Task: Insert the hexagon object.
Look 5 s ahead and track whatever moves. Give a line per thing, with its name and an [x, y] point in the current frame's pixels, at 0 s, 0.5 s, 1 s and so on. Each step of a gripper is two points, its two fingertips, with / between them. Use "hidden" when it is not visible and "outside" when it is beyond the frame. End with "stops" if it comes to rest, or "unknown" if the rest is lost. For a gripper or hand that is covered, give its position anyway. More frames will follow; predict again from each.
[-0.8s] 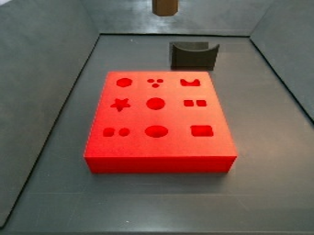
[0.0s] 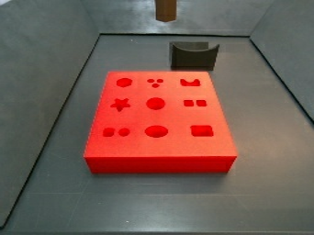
brown hexagonal peg: [166, 10] [152, 27] [138, 43] [127, 57] [124, 58] [122, 60] [122, 63] [123, 66] [123, 70] [123, 74] [123, 78]
robot gripper: outside outside outside [119, 54]/[136, 48] [115, 55]/[134, 49] [113, 56]/[132, 51] [113, 60]/[132, 54] [114, 63]/[133, 58] [114, 67]/[133, 62] [114, 72]/[132, 66] [113, 77]/[132, 71]

